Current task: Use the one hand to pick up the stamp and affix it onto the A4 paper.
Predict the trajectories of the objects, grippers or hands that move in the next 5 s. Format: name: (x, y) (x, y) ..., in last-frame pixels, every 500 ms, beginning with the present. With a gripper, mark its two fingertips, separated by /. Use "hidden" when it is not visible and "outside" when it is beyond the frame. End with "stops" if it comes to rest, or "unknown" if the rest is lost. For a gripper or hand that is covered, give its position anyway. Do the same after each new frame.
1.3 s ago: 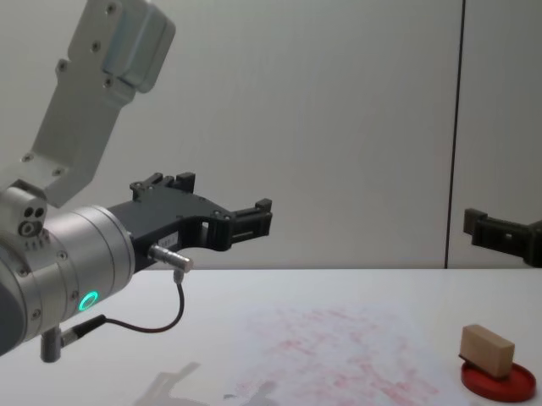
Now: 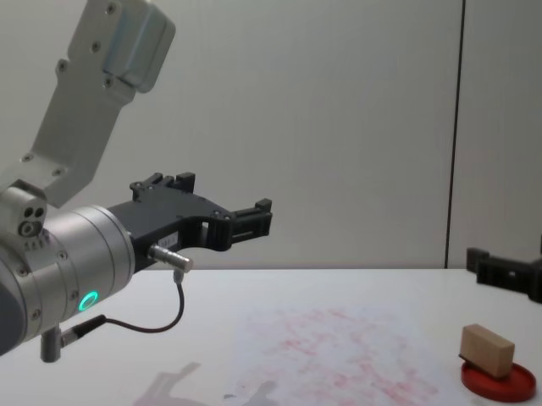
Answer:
wooden block stamp: (486, 351) (486, 351) (486, 351) (486, 351) (488, 351) (478, 327) (459, 331) (440, 336) (445, 361) (450, 386) (454, 404)
right gripper: (473, 259)/(540, 244) (469, 295)/(536, 278) (466, 331)/(531, 312) (473, 346)/(520, 331) (488, 342)/(507, 334) (480, 319)/(500, 310) (463, 323)/(482, 313) (445, 327)/(464, 316) (450, 353)/(469, 343) (455, 380)/(474, 370) (459, 401)/(478, 391)

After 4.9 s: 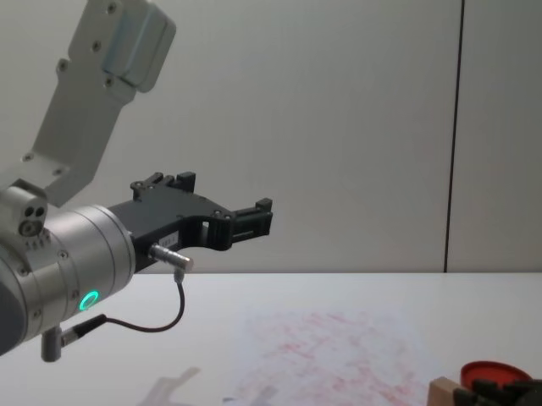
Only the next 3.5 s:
wooden block stamp: (454, 404) (454, 404) (455, 326) (483, 290) (490, 316) (498, 342) (500, 356) (501, 359)
right gripper: (459, 401)/(478, 391) (459, 400)/(478, 390) (462, 316)/(480, 307) (489, 280)/(506, 271) (495, 307)/(513, 299) (501, 333)/(519, 326) (497, 347)/(522, 337) (481, 346)/(534, 327)

